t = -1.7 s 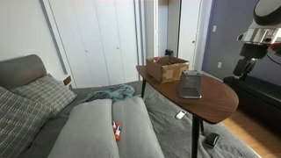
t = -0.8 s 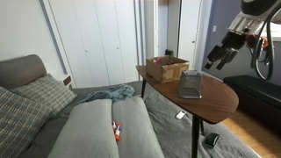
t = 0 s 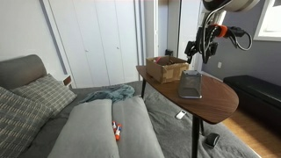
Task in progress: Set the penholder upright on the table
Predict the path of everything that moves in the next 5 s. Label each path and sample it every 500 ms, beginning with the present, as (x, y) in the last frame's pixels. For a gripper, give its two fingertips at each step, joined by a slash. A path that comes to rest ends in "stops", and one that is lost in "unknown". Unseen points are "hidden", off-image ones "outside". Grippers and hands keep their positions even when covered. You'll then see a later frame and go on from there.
gray mesh penholder: (190, 85) (190, 85) (190, 85) (190, 85) (190, 85) (190, 85) (190, 85) (191, 85) (192, 85) (193, 83) (193, 78)
gripper: (204, 63)/(189, 64) (203, 65)/(188, 64) (202, 68)/(187, 67) (201, 71)/(185, 70) (199, 70)/(183, 68) (199, 68)/(183, 67) (200, 73)/(183, 72) (202, 73)/(184, 73) (203, 74)/(185, 74) (201, 75)/(186, 74) (202, 70)/(187, 68)

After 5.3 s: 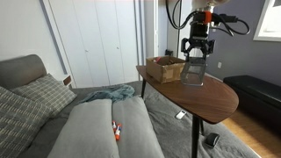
gray mesh penholder: (194, 72) (195, 71) (198, 73) (200, 77) (203, 80) (203, 81) (204, 82) (204, 82) (204, 82) (203, 82) (201, 81)
gripper: (203, 63)/(188, 62) (204, 64)/(189, 64) (209, 67)/(193, 68) (208, 70)/(192, 69) (210, 71)/(191, 69) (218, 65)/(199, 63) (223, 67)/(204, 64) (220, 72)/(202, 68) (217, 78)/(202, 74) (211, 78)/(206, 76) (208, 75)/(206, 74)

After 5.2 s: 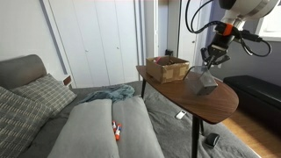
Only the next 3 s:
gray mesh penholder: (201, 81) (198, 77) (193, 78) (197, 80) (201, 82) stops
gripper: (206, 72)/(205, 71) (205, 66)/(204, 66) (200, 66)/(199, 65) (200, 68)/(200, 67) (204, 69)/(200, 65) (213, 57)/(203, 50) (224, 40)/(210, 35)

